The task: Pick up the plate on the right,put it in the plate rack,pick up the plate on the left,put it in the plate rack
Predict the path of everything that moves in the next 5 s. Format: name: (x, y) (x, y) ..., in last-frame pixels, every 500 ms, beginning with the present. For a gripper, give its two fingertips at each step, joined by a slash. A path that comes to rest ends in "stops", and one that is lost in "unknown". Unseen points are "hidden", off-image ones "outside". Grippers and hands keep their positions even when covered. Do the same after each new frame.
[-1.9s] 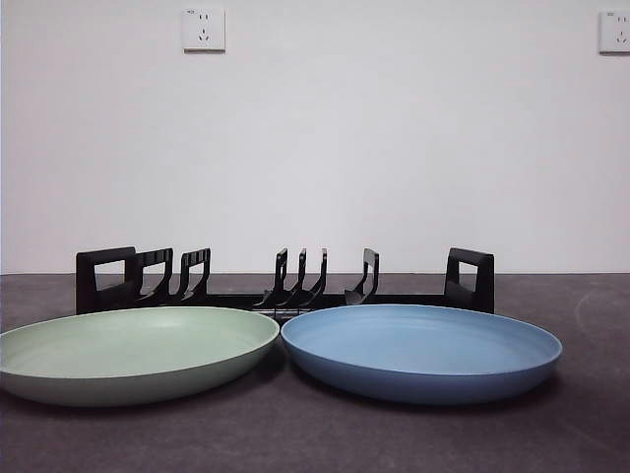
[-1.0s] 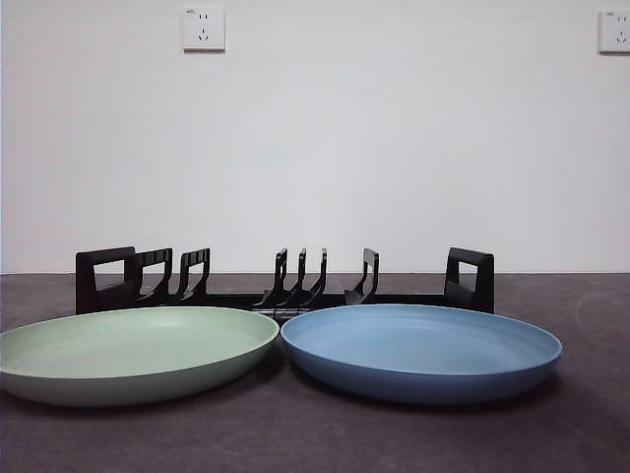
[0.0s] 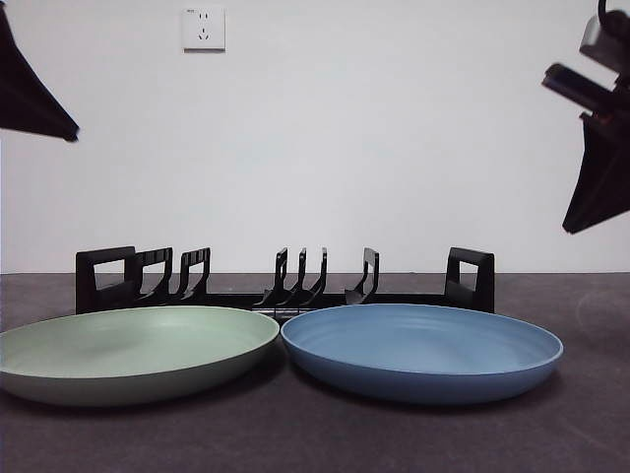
blue plate: (421, 353) (421, 353) (428, 320) (426, 236) (430, 181) (425, 177) (373, 141) (262, 95) (196, 119) (170, 154) (175, 180)
left gripper: (75, 136)/(69, 136) (142, 107)/(114, 133) (197, 92)/(161, 126) (249, 113)/(243, 120) (310, 188)/(320, 145) (345, 225)/(348, 190) (366, 168)/(359, 152) (285, 70)/(268, 61) (213, 73)/(196, 68) (180, 102)/(163, 99) (183, 128)/(165, 126)
right gripper: (566, 228)/(572, 232) (534, 309)/(565, 317) (525, 312)/(552, 317) (525, 223)/(539, 227) (528, 169)/(545, 176) (530, 156)/(548, 169) (483, 53)/(520, 83) outside outside (488, 0)/(531, 12) (482, 3)/(527, 30)

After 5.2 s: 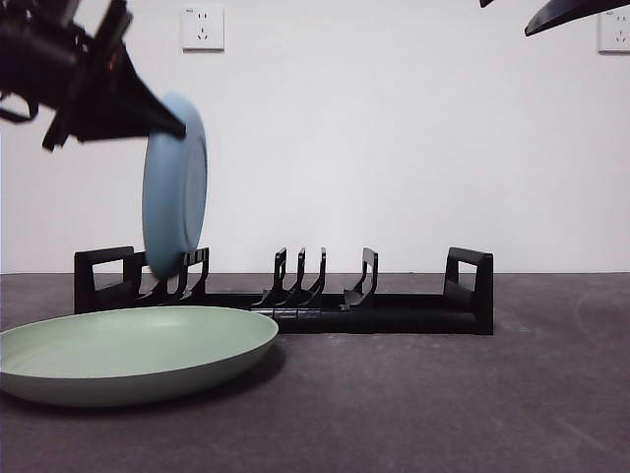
blue plate: (174, 186) (170, 217) (179, 222) stops
green plate: (133, 355) (133, 355) (133, 355) (133, 355) (133, 355) (133, 355) (130, 349) (185, 263) (273, 180) (284, 167) (286, 162)
left gripper: (183, 134)/(165, 132) (180, 173)/(162, 171) (180, 159)/(153, 178) (128, 0)/(101, 4) outside outside outside outside outside outside (299, 198)/(303, 151)
right gripper: (482, 5)/(527, 33) (481, 4)/(525, 33) (469, 11)/(511, 43) (352, 98)/(395, 140) (268, 305)/(319, 331) (255, 336)/(293, 359) (270, 351)/(281, 353) (320, 250)/(331, 251) (382, 177)/(391, 179) (391, 167)/(401, 169) (394, 165)/(405, 168)

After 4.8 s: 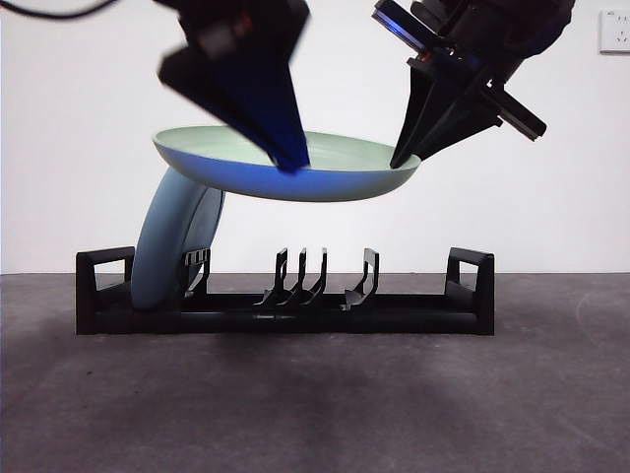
green plate: (286, 164) (286, 161) (309, 178) (378, 146) (371, 113) (351, 173) (345, 217) (355, 226) (363, 228) stops
left gripper: (292, 169)/(299, 133) (306, 231)/(307, 173) (313, 206)/(311, 181) (405, 130)/(392, 118) (391, 64)/(376, 61) (366, 118)/(352, 117) (365, 171)/(351, 170) (375, 172)/(348, 183) (366, 86)/(330, 101) outside outside
right gripper: (394, 167)/(405, 169) (395, 162)/(407, 166) (411, 145)/(425, 157) outside outside outside outside outside (556, 0)/(589, 2) (563, 0)/(594, 1) outside

